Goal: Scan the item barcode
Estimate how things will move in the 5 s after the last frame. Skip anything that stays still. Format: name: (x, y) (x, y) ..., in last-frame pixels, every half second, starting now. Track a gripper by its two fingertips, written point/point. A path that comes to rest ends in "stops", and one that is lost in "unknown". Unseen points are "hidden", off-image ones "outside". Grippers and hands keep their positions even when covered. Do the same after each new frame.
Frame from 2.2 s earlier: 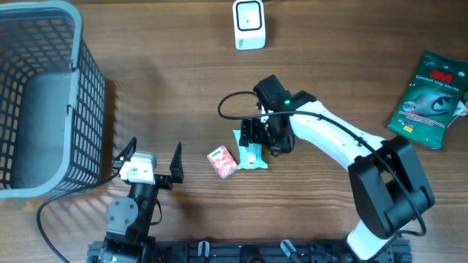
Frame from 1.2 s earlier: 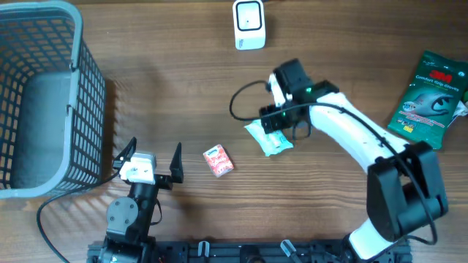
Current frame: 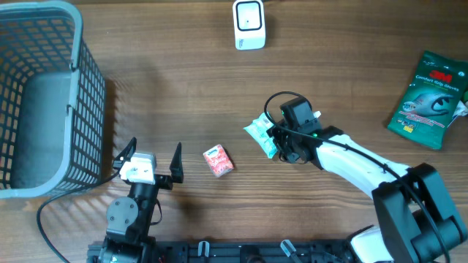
light teal wipes packet: (263, 134) (265, 133) (265, 133) (256, 148) (244, 171) (251, 132) (267, 34) (259, 27) (314, 47) (402, 80) (407, 85)
robot's right gripper: (271, 132)/(280, 146) (275, 140)/(294, 163) (273, 132)/(283, 152) (275, 141)/(275, 142) (256, 174)/(256, 173) (258, 144)/(259, 144) (288, 33)/(290, 32) (264, 17)/(265, 16) (272, 16)/(272, 15) (405, 87)/(410, 86) (288, 61)/(315, 70)

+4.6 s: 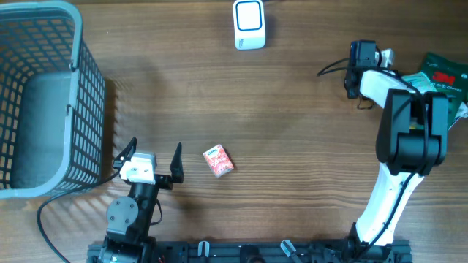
small red tissue pack: (219, 161) (219, 161) (219, 161) (219, 161) (221, 160) (230, 159) (238, 158) (237, 158) (230, 154) (207, 133) (226, 125)
robot's right gripper: (390, 91)/(407, 88) (264, 81)/(289, 89) (206, 167)/(229, 187) (218, 155)/(232, 175) (217, 157)/(228, 172) (224, 158)/(226, 159) (245, 156)/(275, 176) (246, 153)/(253, 180) (247, 154)/(247, 155) (204, 126)/(204, 126) (235, 120)/(236, 120)

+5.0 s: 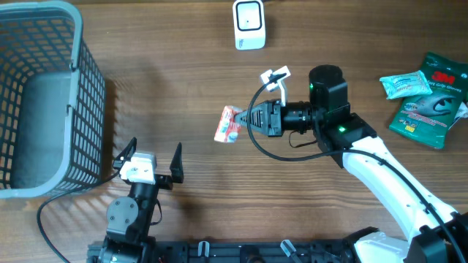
light teal wipes packet: (406, 85) (406, 85) (406, 85) (411, 88) (414, 90) stops
small red tissue pack: (229, 124) hidden (268, 15) hidden (385, 83) stops
robot's right gripper: (236, 119)/(236, 119) (285, 8)/(286, 8) (258, 16)/(259, 15) (376, 44)/(377, 44) (375, 19)/(415, 32) (422, 151)/outside (410, 181)/(467, 189) (372, 131)/(393, 140) (394, 126)/(381, 140) (362, 130)/(401, 140) (339, 135)/(382, 132)

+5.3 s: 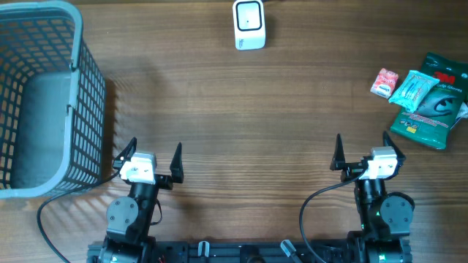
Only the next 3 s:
robot's left gripper: (137, 139)/(177, 144) (136, 139)/(176, 143) (121, 140)/(161, 140) stops

